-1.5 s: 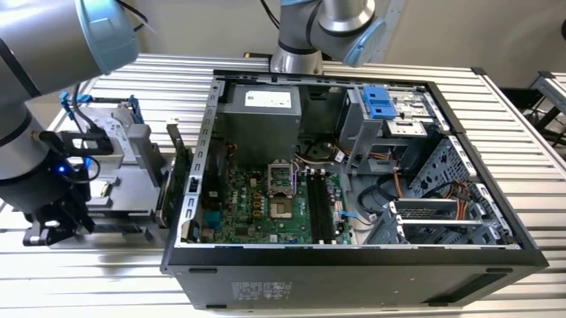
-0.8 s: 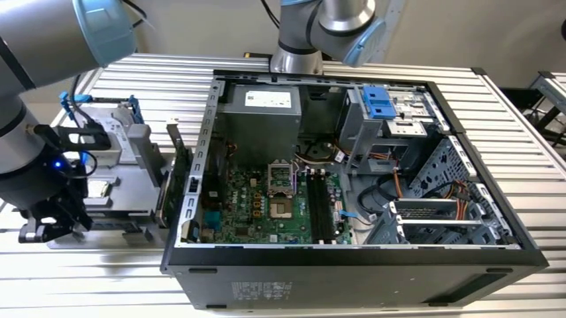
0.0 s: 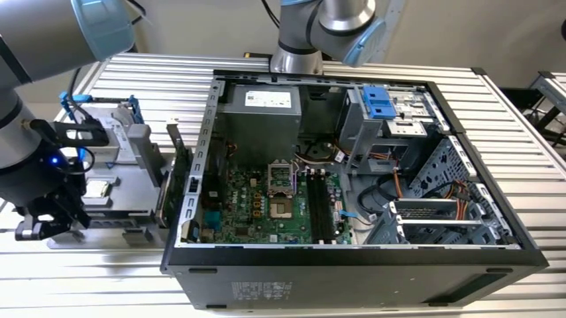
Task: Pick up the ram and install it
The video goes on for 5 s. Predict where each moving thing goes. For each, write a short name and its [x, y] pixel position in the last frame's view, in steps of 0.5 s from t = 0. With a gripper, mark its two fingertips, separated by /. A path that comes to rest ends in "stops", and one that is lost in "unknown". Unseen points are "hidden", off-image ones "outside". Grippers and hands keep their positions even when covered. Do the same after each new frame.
RAM stick: [96, 223] [94, 222] [93, 220] [91, 219] [90, 217] [89, 215] [87, 213] [86, 212] [84, 210] [83, 207] [82, 205]
gripper: [84, 227]/[84, 227] [83, 225]/[83, 225] [82, 224]/[82, 224] [80, 222]/[80, 222] [78, 220]/[78, 220] [77, 218]/[77, 218] [75, 217]/[75, 217] [73, 215]/[73, 215] [71, 213]/[71, 213] [69, 210]/[69, 210] [67, 208]/[67, 208]

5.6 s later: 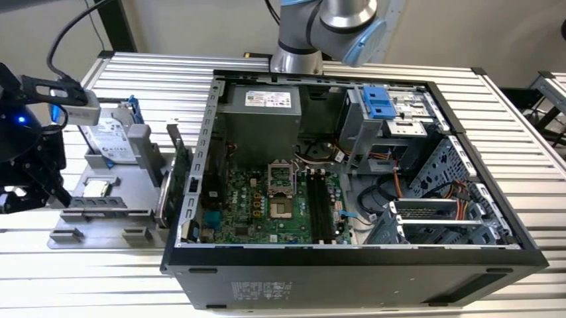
RAM stick: [80, 202] [78, 200] [77, 198] [76, 195] [74, 193] [72, 191] [71, 188] [70, 186] [69, 184] [67, 182] [64, 178]
gripper: [64, 205]/[64, 205] [62, 203]/[62, 203] [60, 201]/[60, 201] [58, 199]/[58, 199] [56, 196]/[56, 196] [54, 194]/[54, 194] [52, 192]/[52, 192] [51, 190]/[51, 190] [50, 189]/[50, 189] [47, 186]/[47, 186] [43, 182]/[43, 182]

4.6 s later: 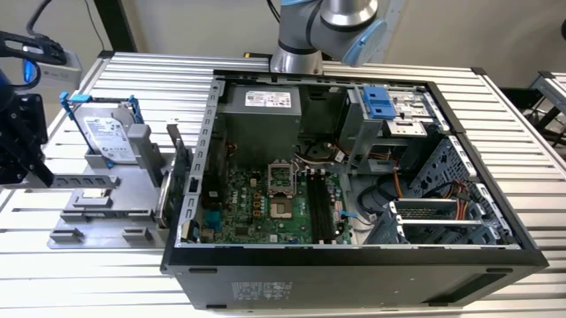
RAM stick: [67, 181] [63, 177] [61, 174] [58, 171] [56, 168] [54, 166] [50, 163] [47, 160] [46, 158] [44, 156] [42, 154]
gripper: [46, 185]/[46, 185] [42, 181]/[42, 181] [39, 178]/[39, 178] [37, 175]/[37, 175] [34, 173]/[34, 173] [31, 169]/[31, 169] [28, 166]/[28, 166] [24, 163]/[24, 163] [21, 159]/[21, 159] stops

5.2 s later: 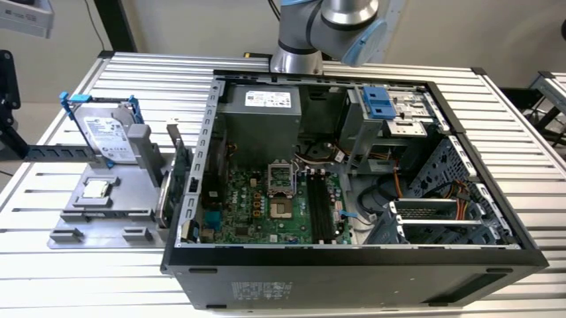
RAM stick: [42, 154] [50, 154] [59, 154] [68, 154] [77, 154] [89, 154] [103, 154] [117, 155] [131, 155] [145, 155] [157, 155]
gripper: [19, 157]/[19, 157] [26, 157]/[26, 157] [36, 157]/[36, 157] [50, 157]/[50, 157] [64, 157]/[64, 157] [78, 157]/[78, 157] [92, 157]/[92, 157] [105, 157]/[105, 157] [118, 157]/[118, 157] [132, 157]/[132, 157] [144, 157]/[144, 157]

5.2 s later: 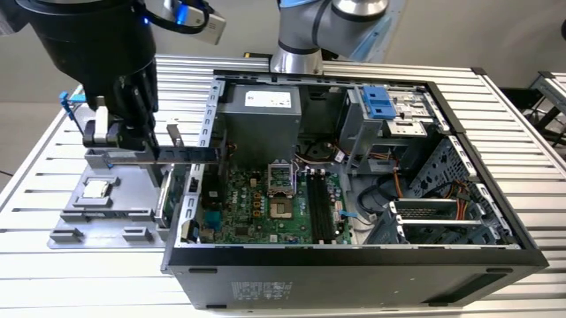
RAM stick: [162, 155] [175, 155] [189, 155] [203, 155] [218, 155] [232, 155] [243, 155] [255, 155] [266, 155] [279, 156] [293, 156]
gripper: [149, 157]/[149, 157] [163, 157]/[163, 157] [176, 157]/[176, 157] [190, 157]/[190, 157] [203, 157]/[203, 157] [219, 157]/[219, 157] [231, 157]/[231, 157] [244, 157]/[244, 157] [256, 157]/[256, 157] [268, 157]/[268, 157] [281, 157]/[281, 157]

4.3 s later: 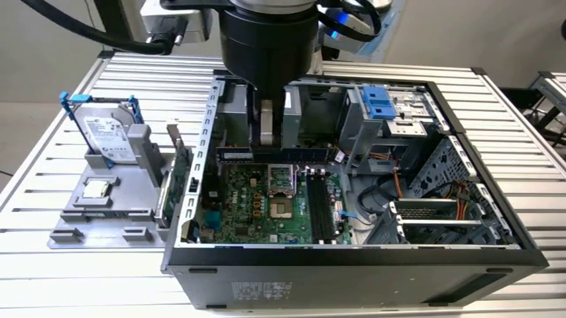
RAM stick: [273, 155] [287, 156] [301, 156] [315, 156] [328, 156] [341, 156] [355, 156] [368, 156] [380, 156] [387, 156] [387, 155]
gripper: [263, 157]/[263, 157] [276, 157]/[276, 157] [288, 157]/[288, 157] [301, 157]/[301, 157] [313, 157]/[313, 157] [326, 157]/[326, 157] [338, 157]/[338, 157] [352, 157]/[352, 157] [367, 157]/[367, 157] [373, 157]/[373, 157] [373, 157]/[373, 157]

